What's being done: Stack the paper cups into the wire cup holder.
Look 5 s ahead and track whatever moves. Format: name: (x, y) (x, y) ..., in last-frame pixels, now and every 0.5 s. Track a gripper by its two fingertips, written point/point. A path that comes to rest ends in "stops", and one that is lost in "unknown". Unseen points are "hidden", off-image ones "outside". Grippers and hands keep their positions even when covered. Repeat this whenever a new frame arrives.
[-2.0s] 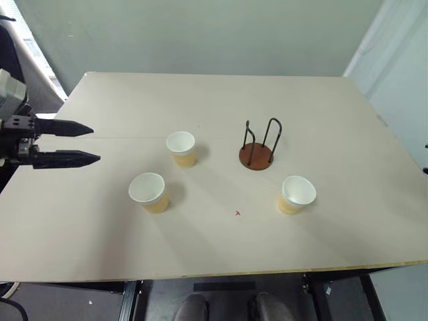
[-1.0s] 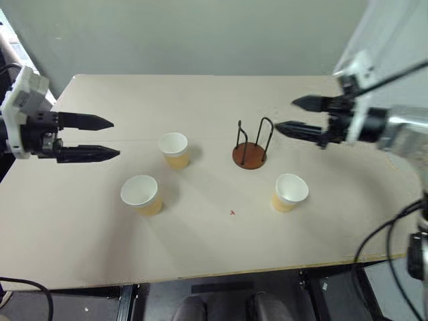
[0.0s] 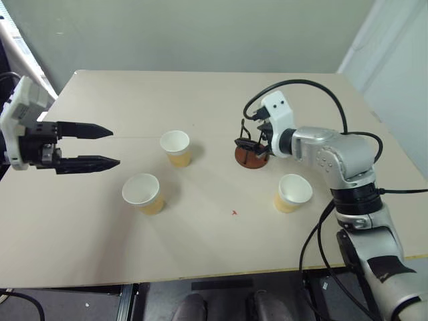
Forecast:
wire cup holder with wooden base: (253, 146) (247, 161) (237, 189) (228, 214) (234, 212) stops
yellow paper cup: (292, 193) hidden hidden hidden hidden (293, 194) (293, 194) (293, 194) (296, 195) (287, 158) (251, 177)
left gripper: (114, 134)/(121, 162) (113, 132)/(121, 160) (113, 129)/(120, 158) (113, 127)/(120, 156) (117, 127)/(124, 156) (123, 120)/(128, 150) (151, 140)/(144, 178) (164, 155)/(154, 195) (162, 155)/(151, 195) (158, 155)/(150, 194) (158, 158)/(149, 197)
right gripper: (257, 127)/(234, 140) (249, 149)/(238, 159) (241, 184)/(236, 193) (237, 216)/(236, 224) (246, 215)/(245, 225) (244, 200)/(255, 232) (271, 154)/(283, 197) (293, 187)/(297, 220) (297, 197)/(294, 209) (302, 157)/(289, 173) (265, 175)/(256, 193)

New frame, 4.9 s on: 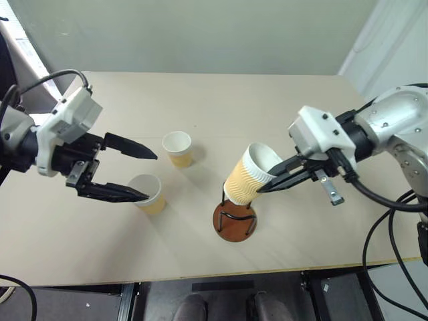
wire cup holder with wooden base: (234, 212) (234, 212) (239, 213) (235, 212) (234, 212) (235, 212) (237, 212) (239, 212) (242, 210) stops
yellow paper cup: (251, 174) (245, 199) (240, 206) (234, 207) (233, 207) (234, 207) (235, 208) (238, 208) (241, 206) stops
yellow paper cup: (147, 194) (147, 194) (152, 192) (147, 194) (147, 196) (167, 196) (201, 188) (233, 184) (239, 181) (243, 177) (244, 184)
left gripper: (158, 158)/(149, 197) (156, 159)/(148, 198) (139, 173)/(133, 210) (134, 191)/(125, 227) (146, 204)/(142, 224) (168, 206)/(167, 213) (197, 196)/(197, 204) (224, 189)/(225, 199) (231, 185)/(232, 195) (236, 181)/(237, 191) (238, 175)/(234, 191)
right gripper: (267, 173)/(256, 191) (250, 189)/(258, 206) (329, 144)/(334, 173) (345, 162)/(346, 197) (330, 179)/(334, 223) (323, 179)/(328, 225) (322, 174)/(325, 219) (321, 171)/(322, 215) (319, 171)/(321, 215) (318, 170)/(318, 214) (317, 170)/(317, 214)

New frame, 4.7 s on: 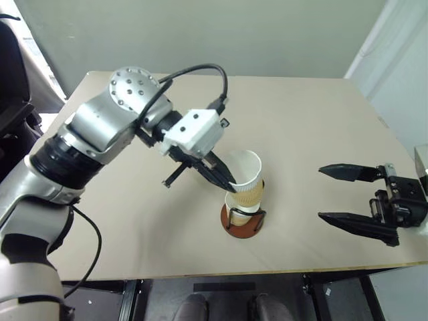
yellow paper cup: (243, 179) (244, 188) (244, 197) (245, 202) stops
yellow paper cup: hidden hidden (185, 150) (186, 150) (191, 148) (196, 141) (218, 132) (257, 162) (255, 179) (252, 188) (248, 197)
left gripper: (236, 184)/(236, 193) (240, 169)/(232, 189) (244, 153)/(228, 186) (206, 128)/(200, 160) (196, 140)/(195, 164) (200, 140)/(202, 154) (214, 133)/(220, 143) (248, 164)/(252, 178) (248, 177)/(248, 192) (241, 165)/(233, 189) (235, 154)/(219, 187)
right gripper: (318, 170)/(318, 214) (317, 170)/(317, 214) (317, 169)/(317, 213) (316, 170)/(315, 214) (315, 172)/(314, 215) (318, 173)/(317, 216) (323, 176)/(323, 219) (328, 177)/(328, 219) (332, 180)/(330, 223) (336, 179)/(332, 219) (340, 179)/(335, 215)

